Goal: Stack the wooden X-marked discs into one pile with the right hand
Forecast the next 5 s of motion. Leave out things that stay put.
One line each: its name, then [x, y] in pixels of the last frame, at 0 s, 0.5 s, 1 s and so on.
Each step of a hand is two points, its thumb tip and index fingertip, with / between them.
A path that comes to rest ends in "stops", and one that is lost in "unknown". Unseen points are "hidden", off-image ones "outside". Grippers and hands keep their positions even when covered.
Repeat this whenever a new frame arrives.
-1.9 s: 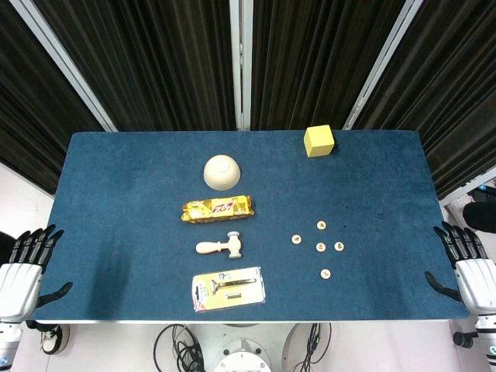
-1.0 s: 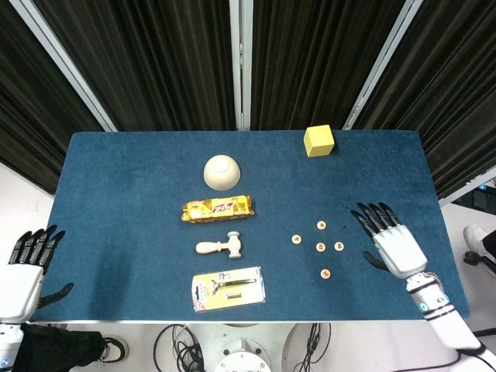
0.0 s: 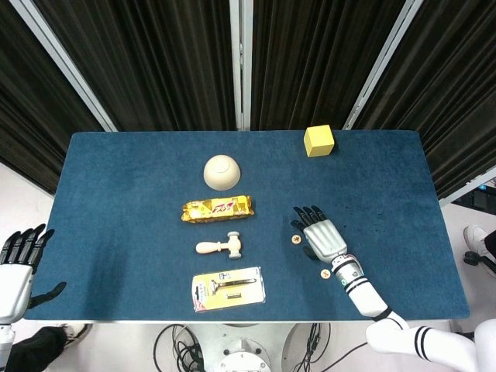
wooden disc with dark mark: [296, 239] [296, 239] [296, 240] [302, 241] [320, 244] stops
right robot hand: [304, 248]/[291, 223] [301, 246]/[293, 230] [300, 245]/[294, 234] [305, 246]/[299, 235] [323, 250]/[318, 238] [328, 252]/[323, 240] [327, 251]/[321, 240] [326, 251]/[319, 240] [325, 251]/[318, 237] [327, 252]/[320, 239] [329, 246]/[322, 231]

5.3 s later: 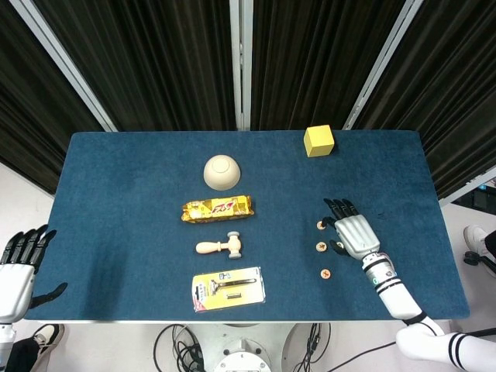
wooden disc with dark mark: [321, 226] [321, 226] [321, 226] [322, 225] [327, 237] [325, 246] stops
right robot hand: [331, 242]/[323, 225] [325, 232]/[318, 214] [324, 231]/[319, 219] [324, 230]/[320, 219] [329, 242]/[324, 231] [329, 251]/[322, 239] [327, 251]/[321, 239] [326, 252]/[318, 236] [327, 258]/[316, 239] [330, 272]/[317, 254] [332, 280]/[321, 265]

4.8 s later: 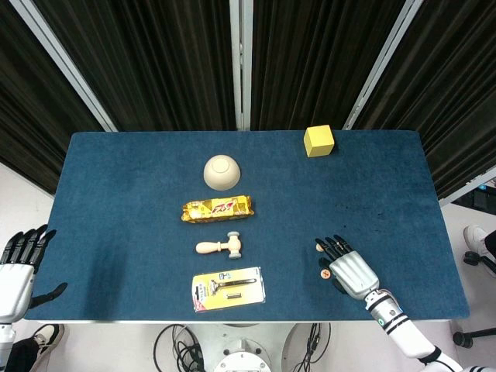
wooden disc with red mark: [325, 274] [325, 274] [325, 274] [326, 264] [322, 248] stops
right robot hand: [333, 281]/[321, 264] [329, 280]/[320, 267] [329, 279]/[321, 267] [329, 270]/[322, 258] [325, 253]/[318, 241] [326, 252]/[320, 240] [327, 251]/[321, 239] [327, 251]/[320, 238] [343, 251]/[336, 235] stops

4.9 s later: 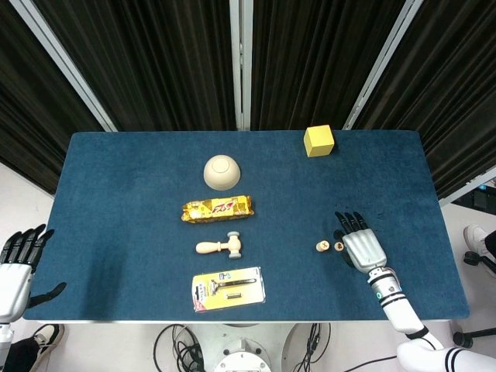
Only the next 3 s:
wooden disc with dark mark: [339, 246] [339, 247] [339, 243] [330, 244] [327, 244] stops
right robot hand: [343, 253]/[336, 238] [342, 253]/[336, 240] [341, 250]/[336, 236] [333, 250]/[327, 237] [329, 250]/[322, 237] [333, 250]/[323, 230] [356, 250]/[343, 216]

